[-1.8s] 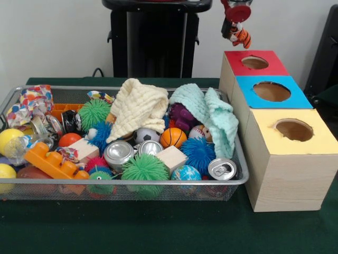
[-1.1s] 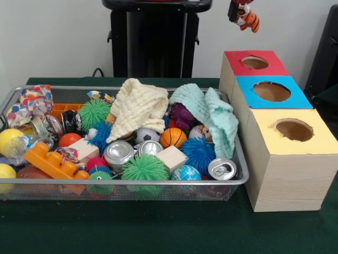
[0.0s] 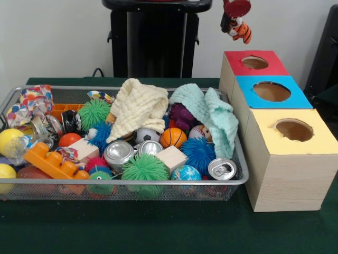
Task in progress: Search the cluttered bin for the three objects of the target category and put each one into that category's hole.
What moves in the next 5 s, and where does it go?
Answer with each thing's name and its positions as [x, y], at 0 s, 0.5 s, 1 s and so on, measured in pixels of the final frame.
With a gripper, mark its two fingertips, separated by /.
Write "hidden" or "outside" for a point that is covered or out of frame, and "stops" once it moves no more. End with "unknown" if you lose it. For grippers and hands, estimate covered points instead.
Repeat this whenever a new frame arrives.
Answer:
orange striped plush tiger: [240, 30] [239, 39] [245, 44] [249, 46] [255, 46] [250, 51] [247, 56] [248, 58] [251, 59] stops
gripper: [219, 26]/[219, 26] [218, 35]/[218, 35] [223, 39]/[223, 39] [228, 40]/[228, 40] [235, 40]/[235, 40] [230, 46]/[230, 46] [225, 52]/[225, 52] [226, 53]/[226, 53] [229, 53]/[229, 53] [229, 55]/[229, 55] [230, 58]/[230, 58]

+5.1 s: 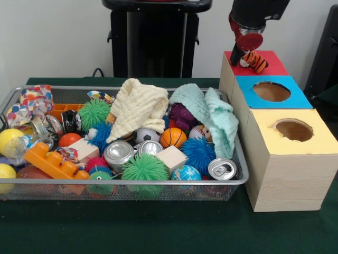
orange striped plush tiger: [253, 60] [252, 59] [245, 52] [248, 43] [248, 48] [251, 53] [254, 56] stops
gripper: [230, 58]/[230, 58] [230, 58]/[230, 58] [224, 48]/[224, 48] [228, 39]/[228, 39] [228, 41]/[228, 41] [230, 45]/[230, 45] [235, 48]/[235, 48] [236, 53]/[236, 53] stops

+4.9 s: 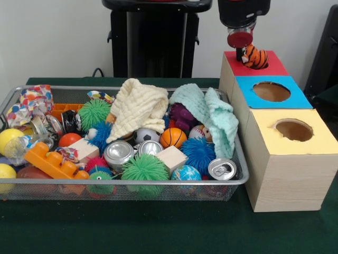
gripper: [236, 53]/[236, 53] [236, 53]/[236, 52] [236, 53]/[236, 52] [235, 53]/[235, 52] [231, 53]/[225, 42] [212, 53]/[206, 43] [192, 67]/[187, 57] [188, 65]/[188, 65] [188, 65]/[188, 65] [200, 59]/[200, 59] [214, 51]/[214, 51]

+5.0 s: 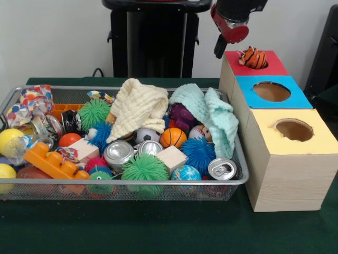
gripper: [214, 51]/[214, 51] [216, 53]/[216, 53] [219, 66]/[219, 66] [220, 64]/[220, 64] [215, 62]/[215, 62] [208, 63]/[208, 63] [207, 64]/[207, 64] [208, 65]/[208, 65] [211, 67]/[211, 67] [217, 65]/[217, 65] [204, 64]/[204, 64]

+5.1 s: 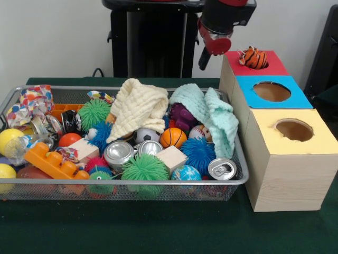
gripper: [200, 63]/[200, 63] [196, 54]/[196, 54] [212, 41]/[212, 41] [219, 35]/[219, 35] [226, 39]/[226, 39] [234, 45]/[234, 45] [240, 50]/[240, 50] [240, 57]/[240, 57] stops

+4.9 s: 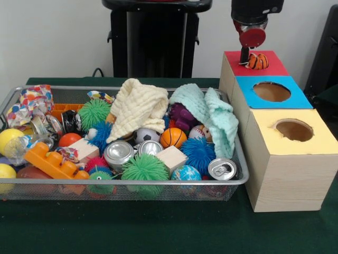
gripper: [241, 59]/[241, 59] [241, 59]/[241, 59] [241, 59]/[241, 59] [240, 58]/[240, 58] [224, 50]/[224, 50] [196, 45]/[196, 45] [192, 38]/[192, 38] [200, 41]/[200, 41] [200, 46]/[200, 46] [204, 55]/[204, 55] [183, 83]/[183, 83]

